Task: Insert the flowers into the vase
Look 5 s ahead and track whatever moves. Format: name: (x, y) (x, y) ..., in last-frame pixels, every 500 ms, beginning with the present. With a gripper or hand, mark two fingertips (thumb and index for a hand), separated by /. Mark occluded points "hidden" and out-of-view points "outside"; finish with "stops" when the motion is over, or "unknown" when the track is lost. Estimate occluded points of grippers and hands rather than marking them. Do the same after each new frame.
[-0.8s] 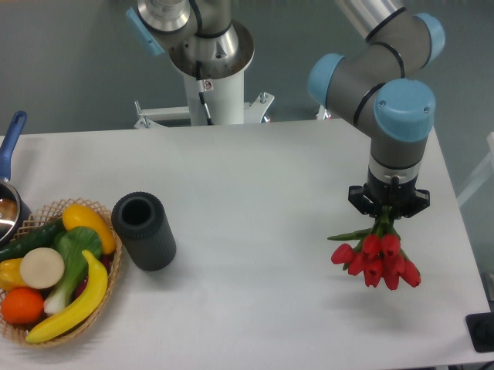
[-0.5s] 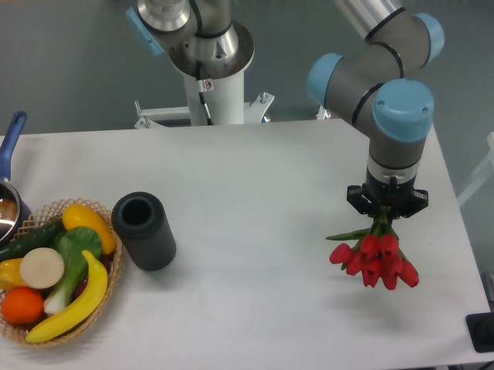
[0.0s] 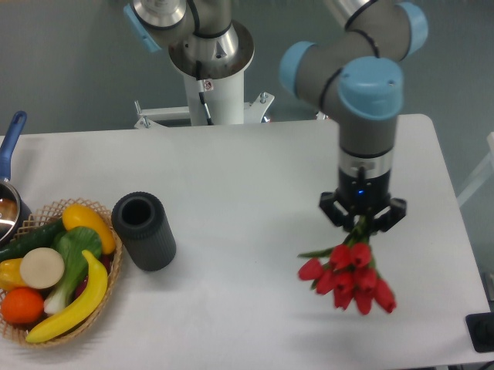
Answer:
red tulip bouquet: (351, 271) (275, 295) (209, 277) (177, 235) (145, 194) (120, 164) (117, 177) (112, 197) (111, 213) (104, 219) (105, 217)
gripper: (364, 233)/(364, 233) (294, 275)/(294, 275) (229, 268)/(229, 268) (181, 192)/(181, 192) (141, 166)/(141, 166) (126, 180)/(125, 179) (125, 189)/(123, 187) (121, 206)/(117, 200) (125, 226)/(115, 212) (138, 228)/(109, 187) (153, 211)/(120, 169)

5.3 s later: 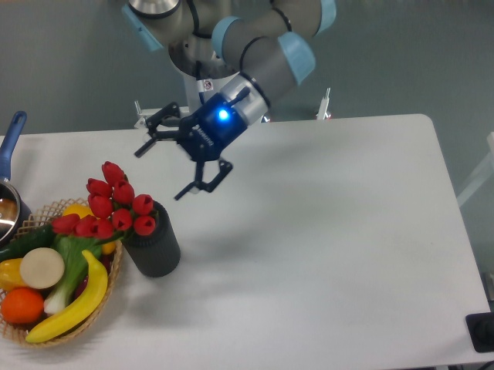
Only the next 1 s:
human hand: outside (131, 306)/(96, 287) (165, 258)/(110, 246)
gripper: (171, 196)/(135, 156) (276, 190)/(226, 166) (365, 187)/(318, 180)

